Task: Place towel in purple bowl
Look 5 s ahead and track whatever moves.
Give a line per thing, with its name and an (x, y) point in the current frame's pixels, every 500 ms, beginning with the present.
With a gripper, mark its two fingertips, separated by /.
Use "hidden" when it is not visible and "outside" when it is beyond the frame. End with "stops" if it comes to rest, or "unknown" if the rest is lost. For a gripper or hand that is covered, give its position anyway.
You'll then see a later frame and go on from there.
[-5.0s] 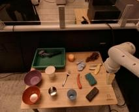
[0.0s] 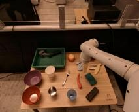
robot's right gripper: (83, 71)/(79, 59) (83, 71)/(79, 59) (83, 71)/(79, 59) (83, 71)/(79, 60) (84, 72)/(79, 61) (84, 72)/(80, 61) (85, 72)/(80, 62) (85, 72)/(80, 62) (85, 72)/(79, 62) stops

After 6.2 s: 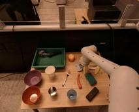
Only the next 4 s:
light blue towel: (80, 66) (79, 66) (77, 65) (76, 65) (75, 64) (74, 64) (73, 63) (71, 63) (71, 63)
robot's right gripper: (84, 72)/(78, 64) (82, 70)/(80, 67) (81, 68)/(81, 68) (81, 67)/(81, 66) (81, 65)/(80, 65) (79, 64)/(79, 63) (77, 63)/(76, 62) (73, 62)/(73, 62) (69, 62)/(68, 61)

